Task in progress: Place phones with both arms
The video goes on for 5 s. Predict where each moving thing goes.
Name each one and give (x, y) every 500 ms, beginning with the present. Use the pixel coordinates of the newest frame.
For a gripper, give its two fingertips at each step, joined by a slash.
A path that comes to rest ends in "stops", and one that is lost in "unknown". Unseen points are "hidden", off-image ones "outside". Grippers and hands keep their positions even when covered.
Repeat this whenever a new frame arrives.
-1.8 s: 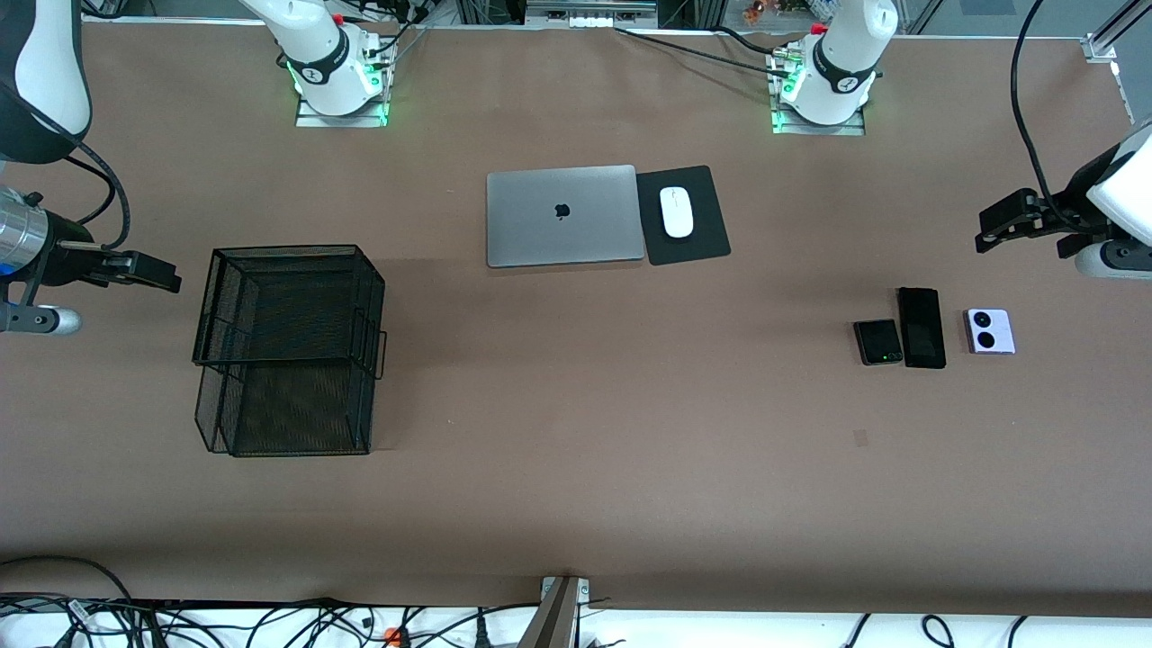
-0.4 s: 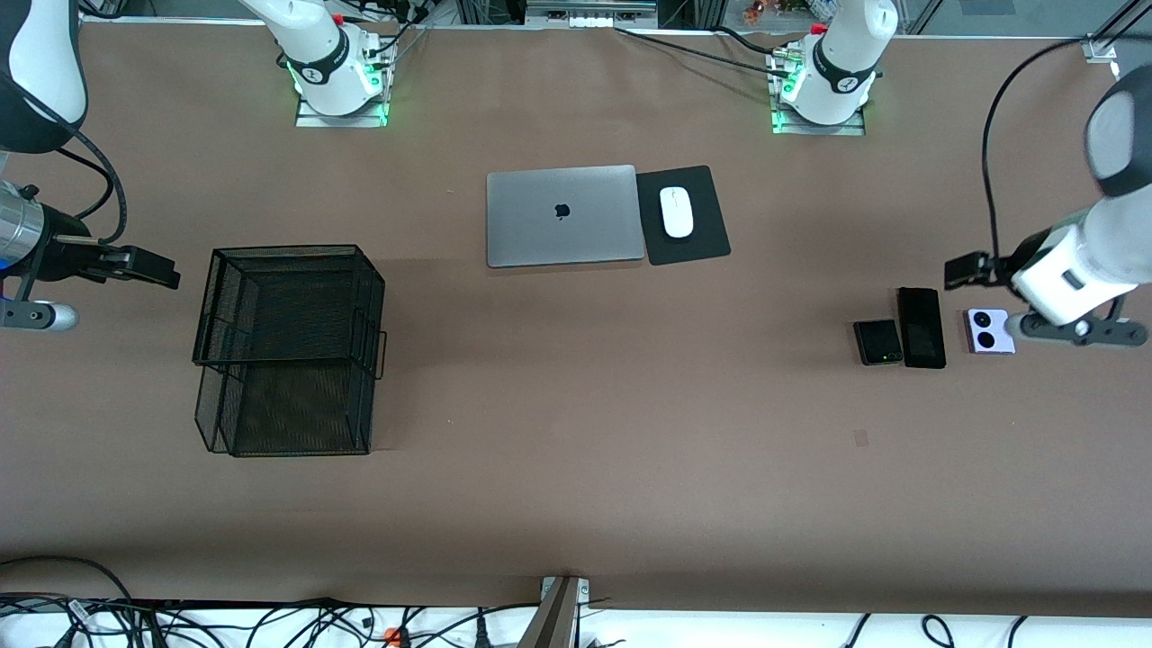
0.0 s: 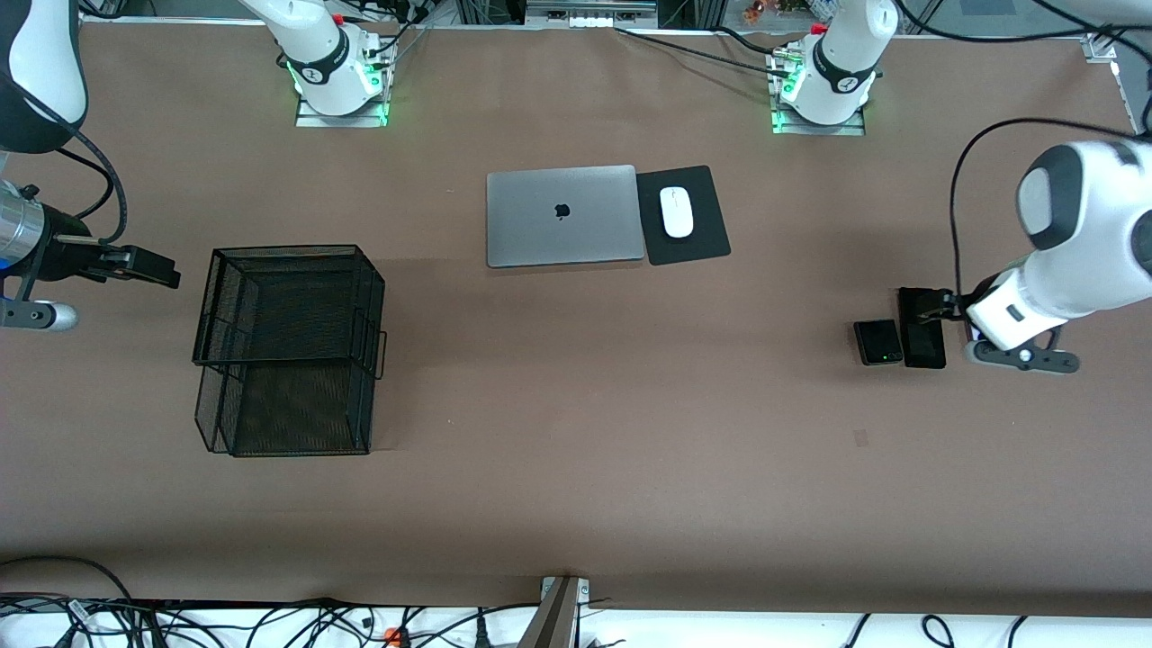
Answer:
small square black folded phone: (877, 342) (877, 342) (877, 342) (877, 342) (877, 342) (877, 342) (877, 342) (877, 342) (877, 342) (877, 352) (845, 361)
robot's left gripper: (921, 318)/(979, 326) (884, 343)/(935, 351) (858, 357)/(905, 361) (865, 361)/(911, 360) (855, 354)/(900, 350) (853, 343)/(897, 337) (850, 341)/(894, 336) (848, 342)/(892, 337) (854, 344)/(890, 339) (859, 344)/(896, 339) (822, 358)/(863, 353)

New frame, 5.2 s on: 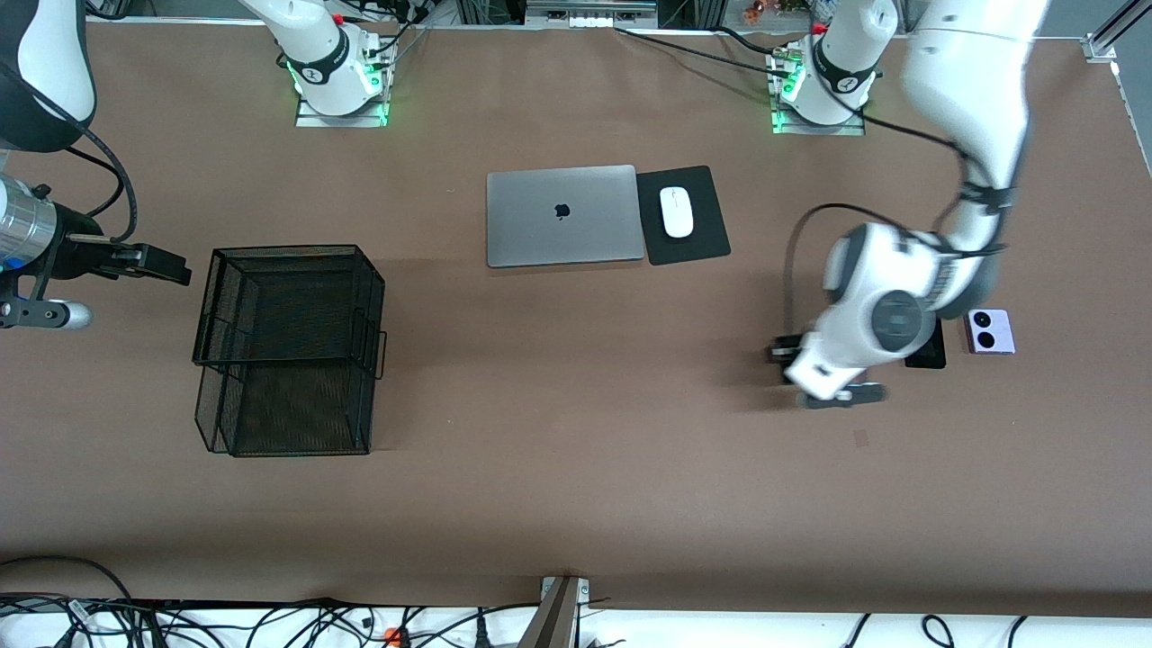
small square black folded phone: (799, 362) hidden hidden hidden (560, 362) stops
robot's left gripper: (775, 357)/(816, 352) (642, 362)/(680, 355) (567, 369)/(606, 363) (538, 358)/(576, 357) (535, 362)/(580, 358) (577, 371)/(626, 362) (718, 356)/(774, 355) (851, 340)/(908, 349) (913, 332)/(966, 336) (903, 323)/(952, 326) (900, 323)/(946, 324)
robot's right gripper: (121, 273)/(185, 279) (122, 273)/(186, 278) (121, 273)/(185, 278) (120, 272)/(184, 279) (121, 272)/(185, 278) (122, 270)/(186, 276) (126, 271)/(190, 276) (227, 278)/(291, 282) (433, 321)/(489, 321) (499, 343)/(549, 340) (524, 359)/(572, 354)

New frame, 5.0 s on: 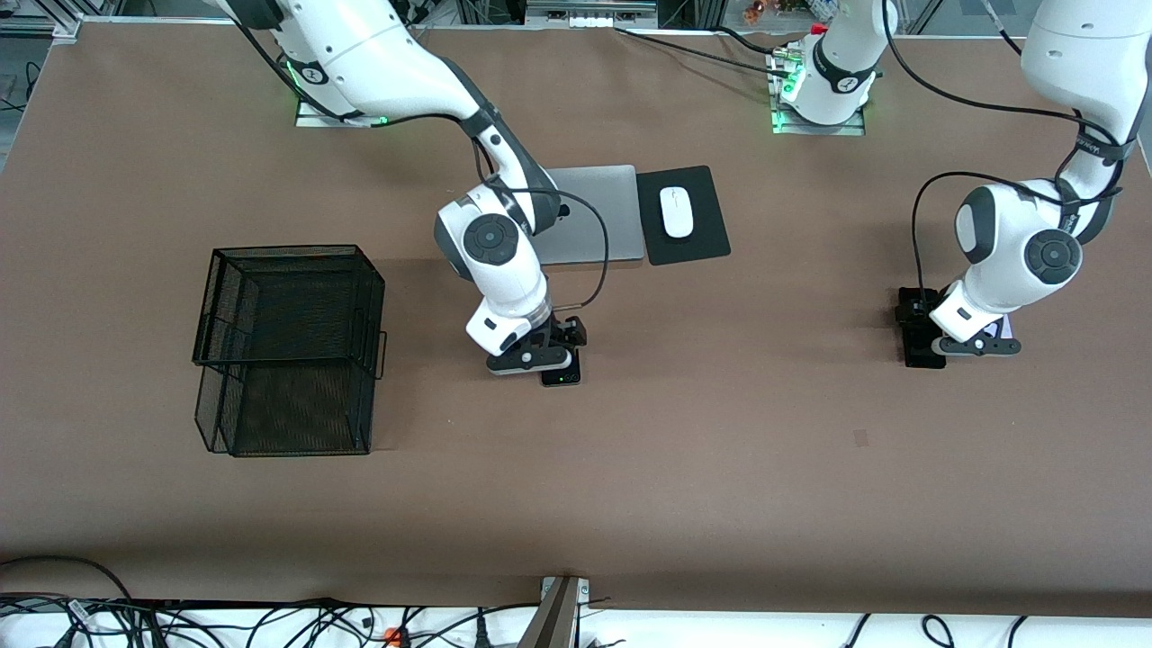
small square black folded phone: (560, 362) (560, 362) (560, 362) (560, 362) (560, 362) (558, 364) (503, 375) (411, 348) (319, 322) (235, 297) (242, 299)
long black smartphone: (922, 328) (914, 328) (916, 328) (923, 331) (926, 332) (943, 335) (936, 338) hidden hidden hidden (578, 346)
robot's left gripper: (901, 323)/(948, 324) (886, 323)/(932, 328) (886, 324)/(932, 333) (897, 329)/(939, 339) (900, 329)/(940, 338) (921, 333)/(960, 341) (914, 336)/(953, 345) (839, 348)/(880, 353) (715, 343)/(756, 340) (618, 343)/(658, 341) (555, 344)/(594, 346)
robot's right gripper: (523, 358)/(571, 353) (532, 361)/(579, 356) (532, 362)/(578, 356) (534, 363)/(579, 358) (537, 364)/(579, 359) (541, 365)/(578, 360) (482, 373)/(525, 372) (303, 344)/(355, 345) (214, 291)/(262, 294) stops

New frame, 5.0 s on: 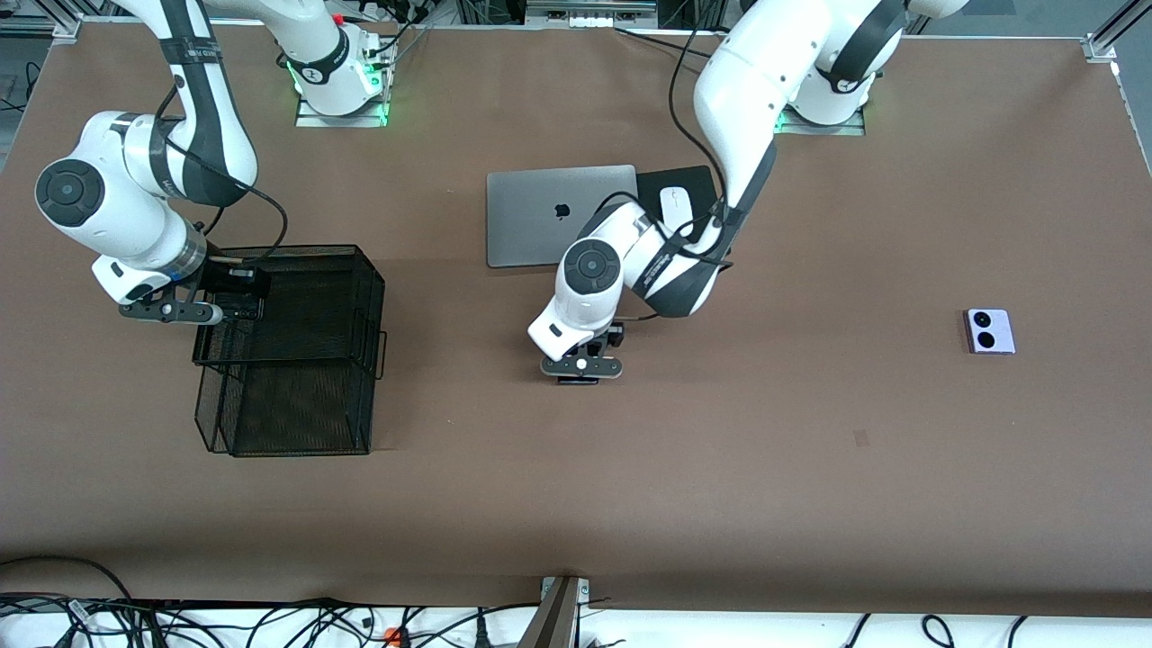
robot's left gripper: (557, 342)/(596, 344) (558, 353)/(596, 354) (576, 357)/(623, 354) (677, 355)/(729, 355) (791, 347)/(846, 356) (921, 339)/(978, 350) (981, 339)/(1035, 345) (982, 330)/(1032, 332) (980, 329)/(1028, 330) (970, 336)/(1017, 336) (965, 340)/(1011, 339)
robot's right gripper: (220, 290)/(262, 293) (226, 294)/(267, 298) (220, 293)/(270, 298) (212, 303)/(268, 305) (361, 321)/(418, 322) (514, 347)/(565, 346) (539, 356)/(587, 353) (552, 350)/(599, 345) stops

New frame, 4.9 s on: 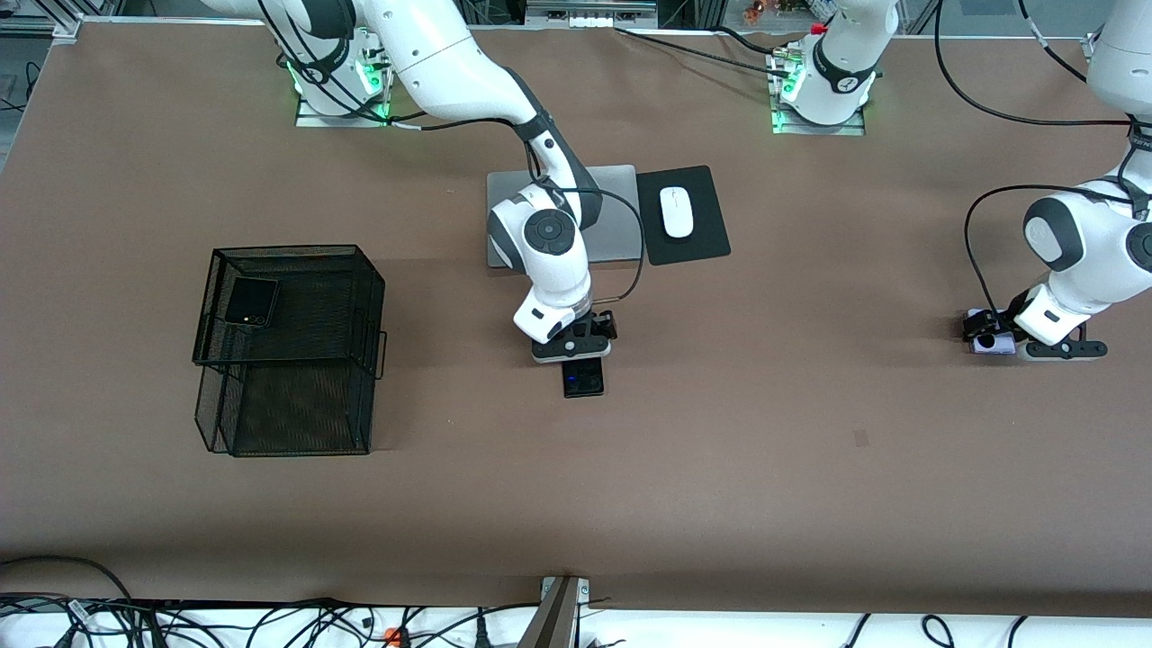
long black smartphone: (580, 355) (577, 358) (565, 362) (488, 370) (325, 360) (290, 311) (297, 300) (307, 304) stops
lavender folded phone: (990, 331) (990, 331) (990, 331) (991, 332) (996, 337) (955, 357) (823, 359) hidden hidden hidden hidden
robot's left gripper: (967, 338)/(1013, 337) (963, 341)/(1009, 340) (967, 342)/(1007, 341) (968, 343)/(1008, 342) (974, 347)/(1014, 347) (930, 366)/(973, 367) (800, 370)/(844, 368) (695, 366)/(737, 361) (603, 357)/(643, 349) (544, 357)/(584, 357) (543, 351)/(582, 353)
robot's right gripper: (555, 352)/(600, 347) (559, 352)/(597, 349) (548, 358)/(587, 356) (466, 364)/(511, 363) (291, 344)/(341, 338) (265, 293)/(308, 291) (276, 280)/(318, 278) (290, 290)/(330, 291) (295, 294)/(334, 295) (297, 298)/(336, 299) (290, 303)/(338, 305)

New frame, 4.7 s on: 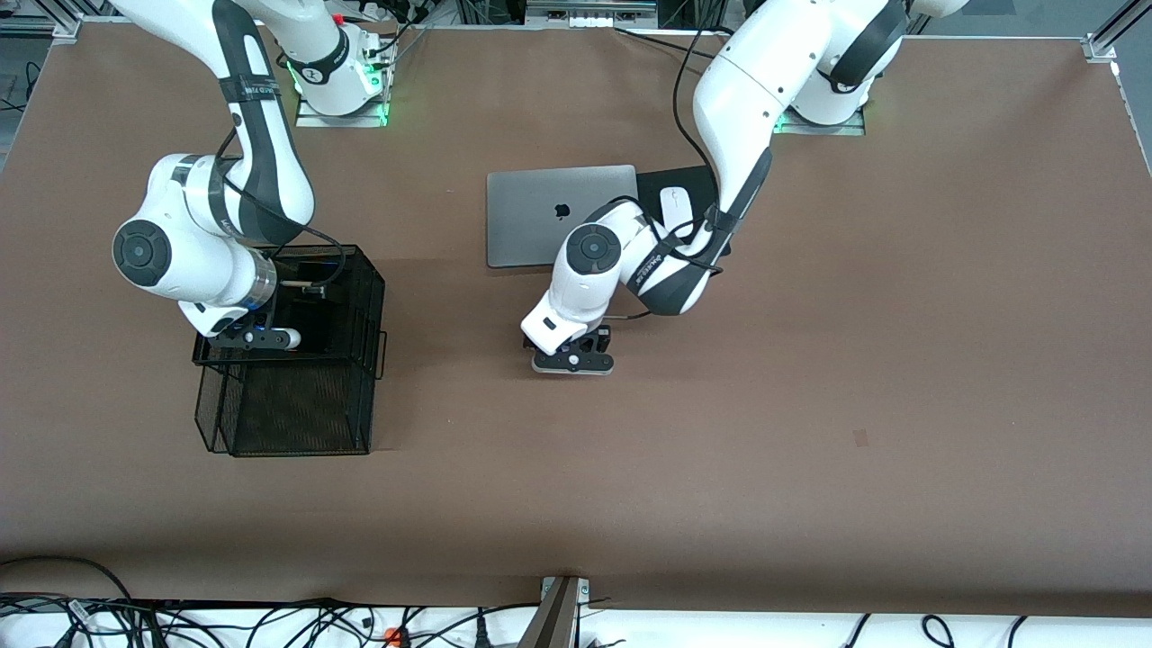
robot's left gripper: (538, 351)/(579, 353) (543, 352)/(583, 354) (550, 363)/(597, 360) (669, 386)/(721, 378) (821, 396)/(881, 389) (918, 354)/(988, 348) (973, 310)/(1053, 301) (968, 248)/(1049, 253) (953, 225)/(1031, 234) (944, 208)/(1019, 218) (936, 229)/(1009, 239)
robot's right gripper: (297, 298)/(337, 300) (288, 306)/(337, 307) (277, 314)/(330, 312) (337, 320)/(393, 322) (480, 348)/(532, 358) (538, 363)/(586, 370) (538, 363)/(585, 367) (538, 361)/(585, 364) (541, 358)/(586, 360) (544, 358)/(584, 360) (514, 357)/(557, 361)

